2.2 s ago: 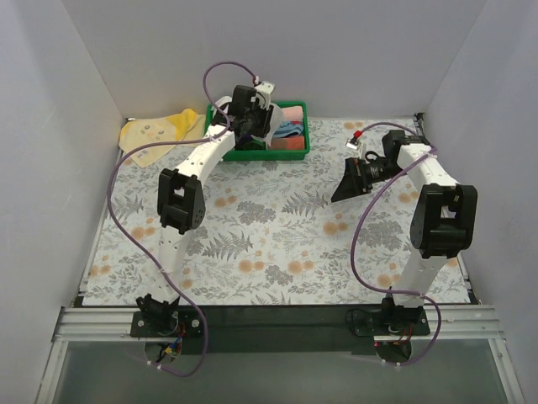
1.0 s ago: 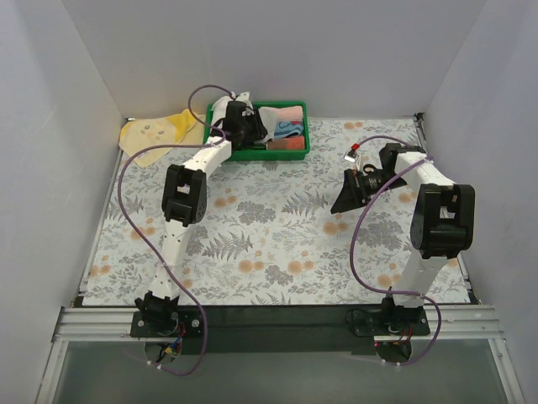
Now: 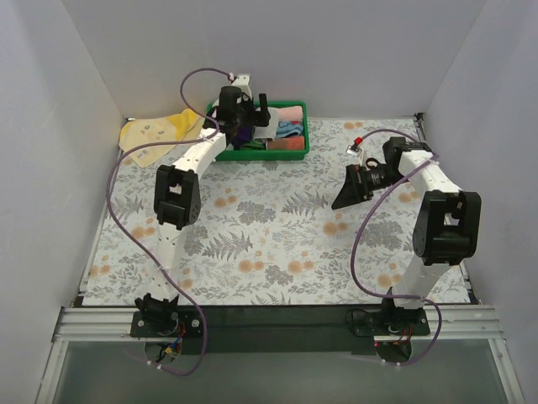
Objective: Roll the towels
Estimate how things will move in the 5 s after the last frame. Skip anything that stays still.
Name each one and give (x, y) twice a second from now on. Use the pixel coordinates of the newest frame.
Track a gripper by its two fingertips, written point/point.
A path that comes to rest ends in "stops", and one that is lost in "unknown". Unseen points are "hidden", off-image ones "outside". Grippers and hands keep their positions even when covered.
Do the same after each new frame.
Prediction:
yellow chick towel: (161, 136) (161, 136) (161, 136) (161, 136) (162, 136) (200, 176) (237, 217) (277, 231) (282, 230) stops
robot's left gripper: (245, 114)/(270, 115) (199, 89)/(230, 103) (154, 150)/(180, 160) (147, 153)/(165, 159) (153, 157)/(162, 160) (159, 208)/(161, 209) (234, 217)/(235, 220) (300, 185)/(304, 197) (199, 180)/(206, 190) (199, 201)/(205, 213) (205, 207)/(210, 220)
robot's right gripper: (332, 207)/(340, 204) (344, 204)/(360, 194) (350, 222)/(369, 211) (350, 222)/(367, 211) (348, 218)/(364, 206) (350, 212)/(364, 196) (346, 219)/(358, 206) (346, 220)/(357, 212) (331, 210)/(346, 203) (329, 217)/(346, 206) (328, 219)/(342, 211)

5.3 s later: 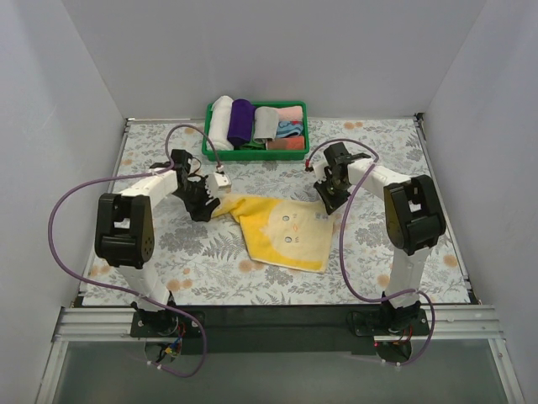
yellow chick towel: (282, 230) (282, 228) (273, 152) (273, 231) (272, 226) (270, 221) (269, 219) (268, 217) (268, 217) (271, 218) (272, 219)
robot's left gripper: (205, 207)/(210, 220) (210, 206)/(211, 208) (196, 153)/(197, 156) (200, 250)/(200, 266) (209, 230)/(212, 235) (210, 225)/(213, 229) (205, 213)/(210, 219) (199, 233)/(203, 239) (196, 238)/(198, 241) (198, 240)/(201, 246) (200, 181)/(210, 193)
robot's right gripper: (328, 213)/(330, 212) (328, 204)/(329, 203) (345, 141)/(346, 140) (348, 242)/(356, 219) (344, 231)/(347, 226) (336, 222)/(340, 219) (339, 212)/(344, 207) (334, 243)/(338, 239) (339, 248)/(343, 244) (338, 250)/(346, 241) (334, 182)/(342, 175)

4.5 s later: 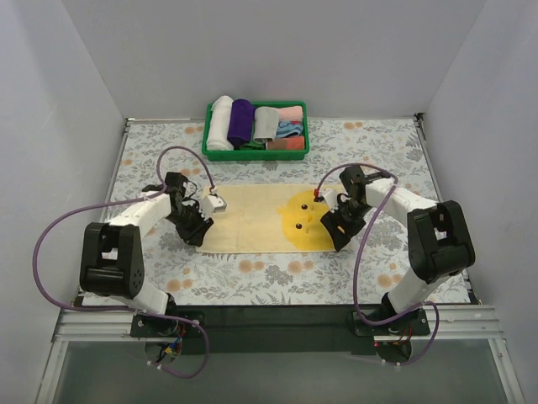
yellow chick towel: (271, 218) (272, 219) (272, 219) (272, 219) (272, 219) (272, 219) (272, 219) (272, 215) (272, 217) (271, 223) (271, 229)
robot's left gripper: (198, 238)/(202, 244) (200, 180)/(209, 191) (199, 178)/(207, 185) (198, 179)/(207, 187) (198, 183)/(207, 190) (202, 183)/(210, 188) (205, 184)/(210, 187) (207, 183)/(209, 184) (203, 173)/(205, 175) (198, 208)/(199, 210) (198, 233)/(199, 235)
robot's right gripper: (337, 249)/(346, 239) (335, 181)/(343, 174) (339, 182)/(348, 177) (337, 188)/(346, 184) (334, 186)/(337, 184) (334, 185)/(335, 185) (333, 185)/(335, 185) (334, 185)/(335, 184) (339, 172)/(340, 172) (343, 202)/(344, 202) (344, 230)/(345, 230)

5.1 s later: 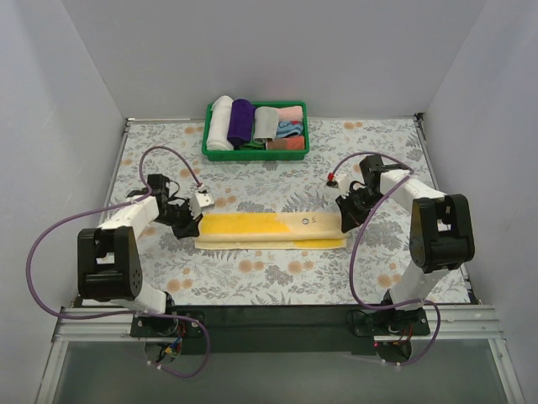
robot's left gripper: (199, 233)/(199, 235) (197, 224)/(198, 227) (196, 231)/(198, 237) (197, 214)/(201, 222) (201, 217)/(204, 220) (205, 186)/(209, 189) (217, 179)/(225, 188) (222, 206)/(226, 210) (220, 195)/(224, 198) (260, 178)/(264, 184) (245, 169)/(252, 182)
robot's right gripper: (343, 230)/(344, 230) (342, 225)/(343, 224) (340, 238)/(344, 232) (337, 219)/(340, 215) (339, 224)/(342, 222) (330, 240)/(333, 237) (317, 257)/(320, 252) (316, 254)/(320, 250) (310, 267)/(313, 264) (299, 281)/(302, 277) (310, 248)/(312, 243)

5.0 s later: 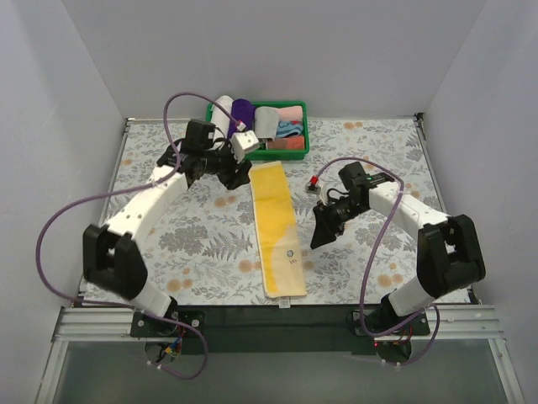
robot's left gripper: (245, 169)/(252, 182) (276, 278)/(273, 291) (279, 290)/(276, 301) (283, 291)/(282, 297) (282, 303)/(280, 306) (285, 251)/(284, 254) (276, 233)/(276, 236) (275, 225)/(275, 228) (273, 224)/(273, 226) (271, 220)/(271, 227) (268, 203)/(270, 207)
robot's right gripper: (310, 248)/(312, 243) (324, 241)/(328, 238) (325, 241)/(330, 238) (326, 241)/(331, 239) (327, 241)/(331, 239) (328, 242)/(331, 240) (327, 243)/(331, 241) (327, 243)/(331, 241) (327, 243)/(330, 241) (326, 243)/(330, 241) (310, 226)/(311, 225)

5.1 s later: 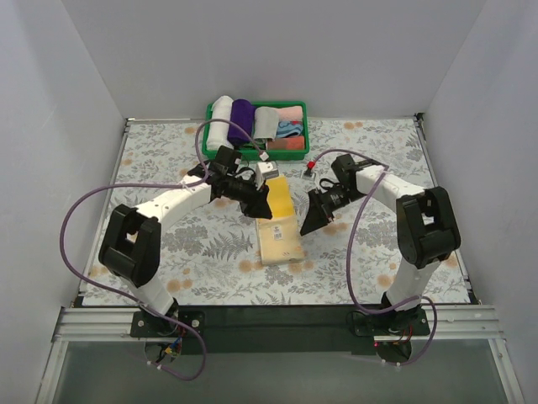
yellow chick towel: (278, 221) (277, 221) (276, 222) (276, 222) (276, 224) (275, 230) (274, 235) (272, 231) stops
robot's left gripper: (271, 213)/(273, 217) (268, 233)/(270, 235) (259, 214)/(262, 225) (270, 253)/(267, 268) (273, 261)/(271, 269) (273, 272)/(272, 275) (273, 261)/(273, 264) (269, 242)/(269, 245) (269, 242)/(269, 245) (269, 241)/(269, 244) (263, 234)/(264, 244)
robot's right gripper: (300, 233)/(300, 232) (293, 258)/(295, 258) (287, 247)/(288, 246) (280, 232)/(283, 232) (280, 238)/(283, 238) (280, 249)/(282, 248) (277, 236)/(280, 234) (277, 242)/(279, 241) (280, 231)/(283, 228) (280, 238)/(282, 237) (279, 249)/(282, 250)

